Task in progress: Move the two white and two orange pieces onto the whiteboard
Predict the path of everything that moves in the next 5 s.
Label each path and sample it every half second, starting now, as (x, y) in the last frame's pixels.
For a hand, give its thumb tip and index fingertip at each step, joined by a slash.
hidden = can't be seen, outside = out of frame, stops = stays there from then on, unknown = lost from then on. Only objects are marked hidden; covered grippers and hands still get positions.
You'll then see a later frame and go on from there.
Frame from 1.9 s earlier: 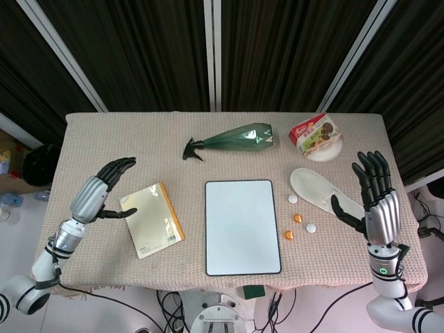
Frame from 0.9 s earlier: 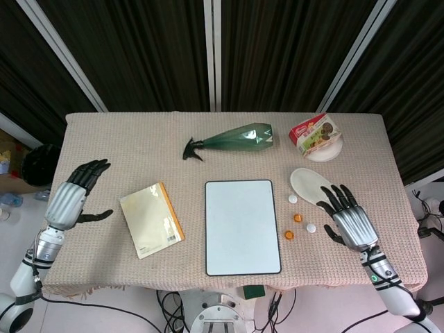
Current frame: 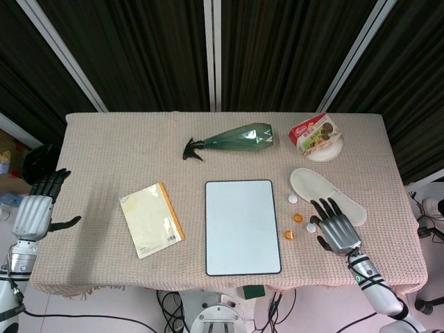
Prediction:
white round piece: (311, 228) (311, 228) (311, 228) (304, 224) (276, 217) (244, 216) (235, 215) stops
right robot hand: (318, 237)/(311, 221) (316, 235)/(309, 221) (313, 234)/(308, 221) (305, 229)/(301, 218) (277, 223)/(270, 210) (246, 221)/(236, 207) (239, 220)/(227, 205) (252, 214)/(240, 197) (281, 203)/(272, 187) (295, 205)/(288, 189) (293, 205)/(287, 191)

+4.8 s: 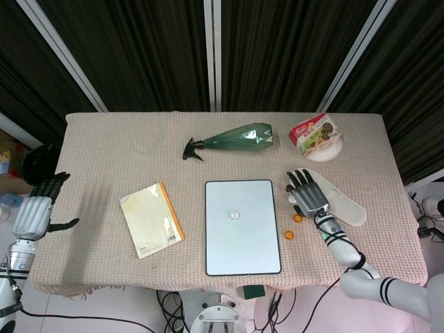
white round piece: (293, 199) (293, 199) (292, 199) (283, 200) (260, 211) (254, 214) (249, 215) (248, 215) hidden hidden hidden
right robot hand: (294, 205)/(287, 190) (293, 205)/(288, 192) (292, 204)/(289, 193) (283, 205)/(278, 194) (262, 216)/(253, 204) (255, 219)/(246, 206) (251, 220)/(241, 206) (249, 220)/(239, 206) (246, 220)/(236, 206) stops

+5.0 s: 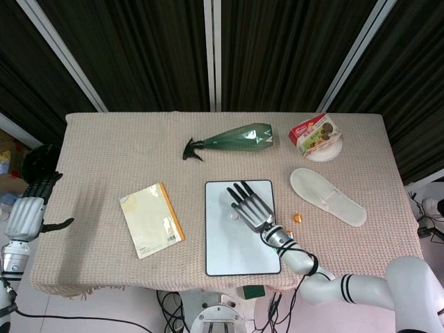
orange round piece: (298, 218) (298, 218) (298, 218) hidden (298, 218) (298, 218) (298, 218) (298, 218) (296, 218) (279, 220) (243, 232)
right robot hand: (244, 220)/(233, 207) (245, 221)/(234, 207) (247, 221)/(232, 202) (274, 217)/(261, 197) (300, 223)/(290, 205) (302, 225)/(293, 206) (300, 225)/(293, 209) (299, 224)/(293, 210) (297, 223)/(292, 211) (280, 225)/(273, 212) (246, 237)/(234, 224)

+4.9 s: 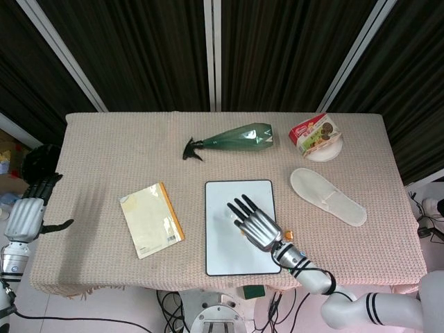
orange round piece: (245, 232) (236, 233) hidden (233, 234) stops
orange round piece: (289, 235) (289, 235) (289, 235) hidden (289, 235) (289, 235) (289, 235) (289, 235) (289, 234) (279, 230) hidden
right robot hand: (248, 237)/(236, 223) (239, 238)/(226, 226) (242, 238)/(228, 223) (273, 231)/(263, 216) (292, 237)/(283, 222) (294, 240)/(286, 226) (291, 241)/(284, 227) (289, 240)/(283, 227) (289, 240)/(283, 228) (277, 236)/(269, 223) (258, 238)/(248, 227)

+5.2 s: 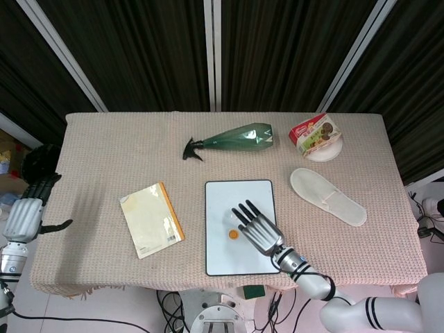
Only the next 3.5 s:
right robot hand: (250, 239)/(240, 228) (249, 239)/(238, 228) (246, 239)/(235, 228) (245, 240)/(233, 228) (244, 240)/(232, 228) (245, 240)/(232, 228) (247, 239)/(232, 225) (262, 224)/(243, 193)

